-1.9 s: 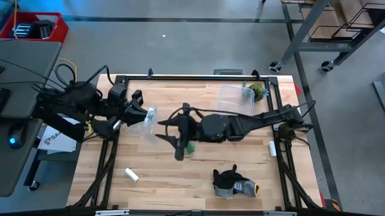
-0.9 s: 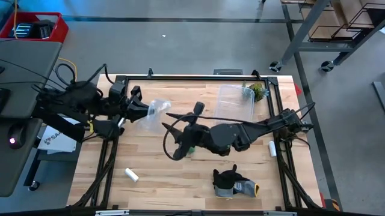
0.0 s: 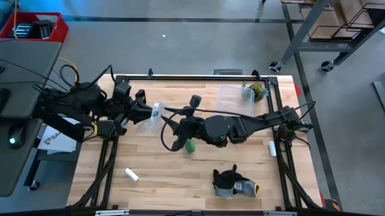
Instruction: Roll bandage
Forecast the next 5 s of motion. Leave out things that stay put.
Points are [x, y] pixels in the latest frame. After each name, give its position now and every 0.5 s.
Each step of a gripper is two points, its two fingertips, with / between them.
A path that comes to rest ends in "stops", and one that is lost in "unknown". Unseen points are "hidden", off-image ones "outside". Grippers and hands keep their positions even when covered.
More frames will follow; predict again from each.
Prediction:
clear plastic bag: [151, 118] [152, 117] [150, 116] [151, 116] [153, 116] [155, 115] [158, 113] [159, 113] [158, 109] stops
robot's left gripper: [159, 113]/[159, 113] [157, 109]/[157, 109] [148, 103]/[148, 103] [149, 106]/[149, 106] [155, 111]/[155, 111] [160, 114]/[160, 114] [161, 116]/[161, 116] [157, 110]/[157, 110] [155, 106]/[155, 106] [165, 115]/[165, 115] [160, 114]/[160, 114]
robot's right gripper: [162, 116]/[164, 109] [164, 111]/[164, 111] [162, 122]/[162, 122] [161, 121]/[161, 121] [164, 116]/[169, 105] [163, 115]/[166, 108] [165, 111]/[167, 105] [167, 112]/[167, 112] [166, 128]/[166, 128] [172, 118]/[174, 116] [170, 108]/[177, 106]

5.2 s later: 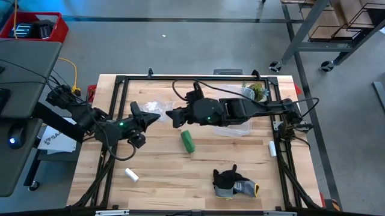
clear plastic bag: [156, 111] [153, 105] [157, 119] [162, 119] [164, 118] [165, 118] [160, 122] [163, 127] stops
robot's left gripper: [160, 115]/[160, 115] [154, 107]/[154, 107] [161, 118]/[161, 118] [165, 115]/[165, 115] [166, 114]/[166, 114] [153, 108]/[152, 112] [157, 117]/[155, 119] [163, 115]/[162, 122] [161, 118]/[159, 128] [161, 118]/[159, 126] [168, 121]/[167, 128]
robot's right gripper: [167, 112]/[173, 110] [168, 116]/[175, 112] [168, 118]/[172, 108] [172, 117]/[174, 109] [170, 112]/[170, 112] [171, 111]/[171, 111] [165, 114]/[165, 114] [168, 121]/[168, 121] [167, 118]/[167, 118] stops

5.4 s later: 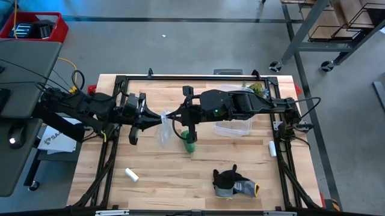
clear plastic bag: [164, 129] [160, 124] [156, 118] [155, 120] [161, 123] [163, 123] [162, 123] [162, 123] [165, 123] [156, 110] [150, 104]
robot's left gripper: [165, 119]/[165, 120] [156, 111]/[156, 111] [156, 114]/[156, 114] [154, 119]/[154, 119] [162, 122]/[162, 122] [166, 119]/[166, 119] [166, 114]/[166, 114] [161, 112]/[161, 112] [167, 110]/[167, 110] [155, 107]/[155, 107] [154, 107]/[154, 107]
robot's right gripper: [166, 116]/[166, 116] [173, 127]/[173, 127] [169, 121]/[169, 121] [167, 126]/[169, 116] [167, 126]/[167, 114] [168, 124]/[169, 112] [169, 115]/[169, 115] [166, 117]/[166, 117] [163, 146]/[163, 146] [165, 131]/[165, 131] [168, 118]/[173, 114]

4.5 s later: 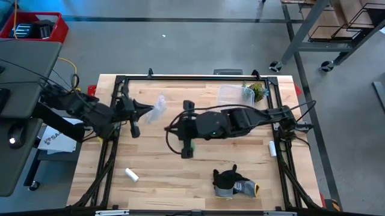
clear plastic bag: [156, 110] [150, 104] [144, 102] [146, 104] [149, 106] [151, 109] [154, 112] [160, 113] [167, 114] stops
robot's left gripper: [155, 107]/[155, 107] [154, 107]/[154, 107] [146, 102]/[146, 102] [146, 102]/[146, 102] [148, 102]/[148, 102] [150, 101]/[150, 101] [151, 105]/[151, 105] [163, 115]/[163, 115] [172, 113]/[172, 113] [172, 112]/[172, 112] [165, 109]/[165, 109]
robot's right gripper: [165, 131]/[165, 131] [168, 118]/[173, 114] [156, 109]/[161, 110] [151, 105]/[155, 108] [149, 102]/[152, 104] [148, 117]/[148, 117] [152, 131]/[152, 131] [172, 122]/[173, 116] [174, 122]/[175, 111] [171, 118]/[171, 109] [168, 114]/[168, 114]

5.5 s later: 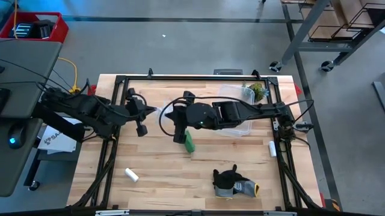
clear plastic bag: [166, 112] [165, 112] [165, 112] [163, 113] [160, 116] [156, 110] [162, 104] [167, 103] [164, 94] [166, 104] [155, 91]
robot's left gripper: [156, 108]/[156, 108] [157, 110]/[157, 110] [159, 108]/[159, 108] [160, 109]/[160, 109] [156, 108]/[156, 108] [151, 100]/[151, 100] [156, 99]/[156, 99] [161, 97]/[161, 97] [165, 99]/[165, 99] [160, 99]/[160, 99] [145, 80]/[145, 80]
robot's right gripper: [166, 116]/[166, 116] [162, 117]/[162, 116] [165, 118]/[167, 108] [161, 113]/[162, 110] [153, 121]/[153, 121] [152, 142]/[152, 142] [158, 117]/[159, 113] [165, 109]/[171, 100] [166, 102]/[168, 99] [157, 122]/[157, 121] [160, 144]/[160, 144]

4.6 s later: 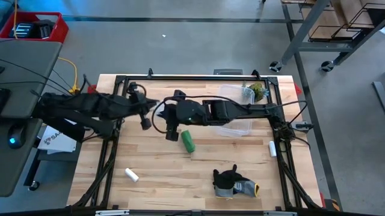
clear plastic bag: [166, 106] [153, 88] [152, 109] [156, 112] [160, 113] [163, 114] [167, 110] [169, 106] [172, 106] [171, 114] [170, 124]
robot's left gripper: [159, 95]/[159, 95] [145, 82]/[145, 82] [147, 102]/[147, 102] [150, 106]/[150, 106] [154, 108]/[154, 108] [154, 124]/[154, 124] [151, 117]/[153, 124] [168, 113]/[171, 122] [169, 109]/[171, 113] [158, 108]/[158, 108] [161, 132]/[161, 132]
robot's right gripper: [158, 123]/[158, 123] [161, 139]/[161, 139] [178, 115]/[179, 114] [161, 117]/[167, 116] [159, 117]/[165, 118] [167, 118]/[167, 118] [174, 109]/[174, 109] [174, 109]/[174, 109] [173, 111]/[173, 111] [179, 120]/[179, 120] [178, 132]/[178, 132]

